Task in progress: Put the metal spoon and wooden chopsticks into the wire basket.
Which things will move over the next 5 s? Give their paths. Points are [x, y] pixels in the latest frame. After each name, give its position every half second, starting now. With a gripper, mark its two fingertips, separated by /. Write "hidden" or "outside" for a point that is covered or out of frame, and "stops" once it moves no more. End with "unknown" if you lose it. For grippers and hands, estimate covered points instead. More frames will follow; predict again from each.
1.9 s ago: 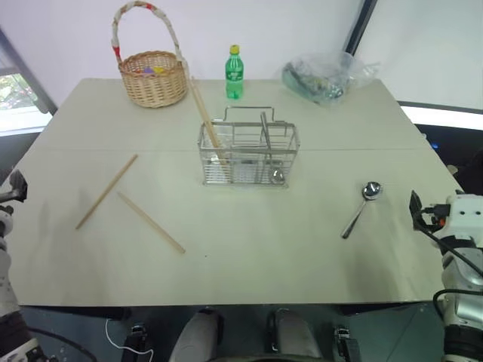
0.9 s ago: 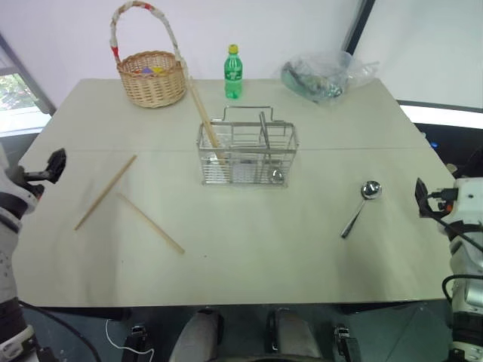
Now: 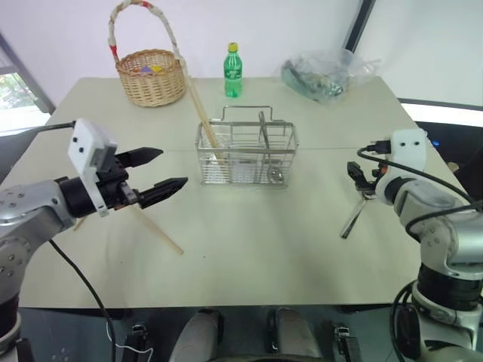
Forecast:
metal spoon: [361, 209] [358, 208] [354, 206] [356, 196] [361, 155] [297, 110] [262, 112] [269, 135] [277, 148] stops
wooden chopstick: [105, 192] [103, 193] [99, 195] [98, 196] [95, 197] [91, 199] [91, 200] [93, 198] [97, 196] stops
wooden chopstick: [149, 222] [148, 223] [144, 225] [144, 226] [141, 227] [139, 229] [139, 228] [140, 228] [143, 226] stops
left gripper: [189, 179]/[164, 151] [218, 207]/[206, 168] [229, 216]/[226, 173] [233, 212]/[230, 169] [231, 188]/[224, 148] [215, 154]/[199, 119] [204, 142]/[184, 109] [143, 139]/[131, 127] [109, 154]/[102, 153] [124, 177]/[117, 173] [125, 185]/[117, 180]
right gripper: [349, 163]/[354, 173] [353, 183]/[367, 190] [347, 190]/[362, 195] [352, 180]/[358, 181] [357, 138]/[362, 138] [294, 95]/[299, 94] [255, 88]/[262, 88] [273, 135]/[278, 111] [284, 176]/[286, 138] [284, 188]/[287, 151] [293, 190]/[300, 153]

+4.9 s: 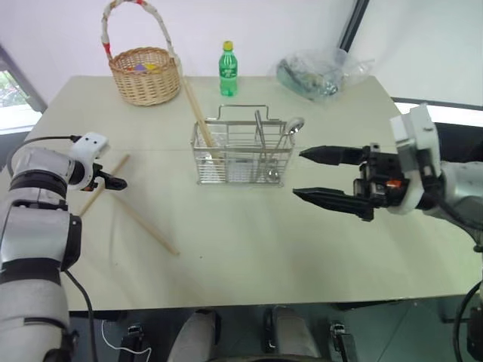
metal spoon: [280, 148] [279, 148] [279, 148] [280, 148] [280, 148] [281, 148] [280, 148] [285, 149] [291, 150] stops
wooden chopstick: [99, 194] [102, 196] [131, 154] [167, 100] [205, 61] [226, 102] [229, 124] [235, 125] [241, 125] stops
wooden chopstick: [146, 225] [144, 225] [145, 225] [145, 225] [146, 224] [147, 224] [146, 225] [150, 222] [155, 221] [147, 198] [124, 146]
left gripper: [127, 186]/[118, 180] [120, 180]/[116, 177] [141, 124]/[138, 122] [170, 55]/[167, 54] [205, 16]/[201, 15] [234, 43]/[215, 39] [186, 87]/[170, 81] [144, 146]/[130, 147] [142, 183]/[122, 191] [129, 172]/[115, 179] [99, 110]/[89, 114]
right gripper: [292, 191]/[299, 154] [296, 188]/[303, 152] [304, 175]/[314, 140] [312, 159]/[326, 125] [321, 144]/[338, 113] [328, 132]/[346, 105] [318, 159]/[330, 127] [305, 211]/[306, 173] [297, 234]/[296, 195] [296, 221]/[300, 183] [302, 191]/[311, 155]

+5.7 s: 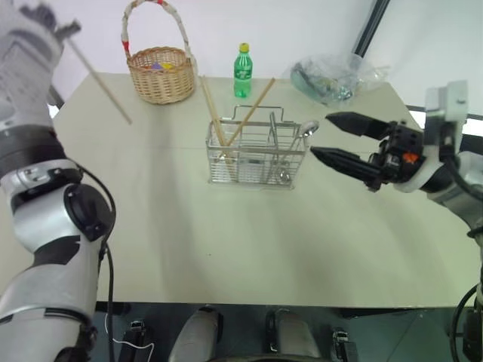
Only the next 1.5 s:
wooden chopstick: [92, 72] [199, 41] [231, 86] [217, 121]
left gripper: [57, 24]/[53, 23] [185, 7]/[181, 6] [242, 33]/[232, 30] [247, 35]/[213, 24]
right gripper: [309, 149]/[325, 116] [321, 136]/[342, 107] [331, 132]/[355, 105] [329, 132]/[352, 105]

